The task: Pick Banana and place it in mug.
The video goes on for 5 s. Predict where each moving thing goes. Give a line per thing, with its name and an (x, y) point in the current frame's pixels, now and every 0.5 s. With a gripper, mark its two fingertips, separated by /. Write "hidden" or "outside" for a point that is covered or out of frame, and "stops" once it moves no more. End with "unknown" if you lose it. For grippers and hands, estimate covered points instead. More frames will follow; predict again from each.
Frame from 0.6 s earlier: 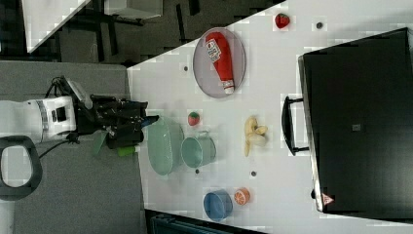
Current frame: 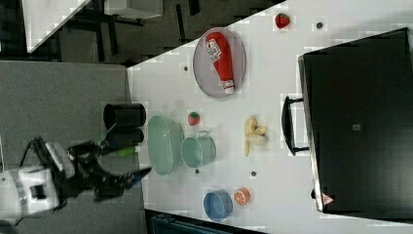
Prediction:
peeled toy banana: (254, 134) (254, 134) (254, 134) (253, 132) (251, 129) (229, 129) (198, 132) (177, 146) (168, 151) (173, 147) (180, 146)
robot gripper: (151, 169)/(139, 171) (196, 155)/(187, 155) (241, 142)/(234, 138) (259, 136)/(253, 131) (259, 134)/(254, 131) (238, 136)/(233, 132) (209, 139)/(204, 136) (186, 152)/(182, 149) (176, 157)/(173, 155) (181, 153)/(178, 151) (180, 148)/(179, 145)

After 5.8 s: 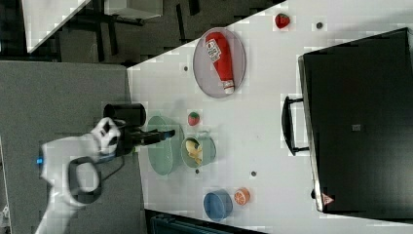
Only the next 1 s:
robot gripper: (169, 135)/(175, 132) (166, 146)/(164, 148) (163, 156)/(155, 162)

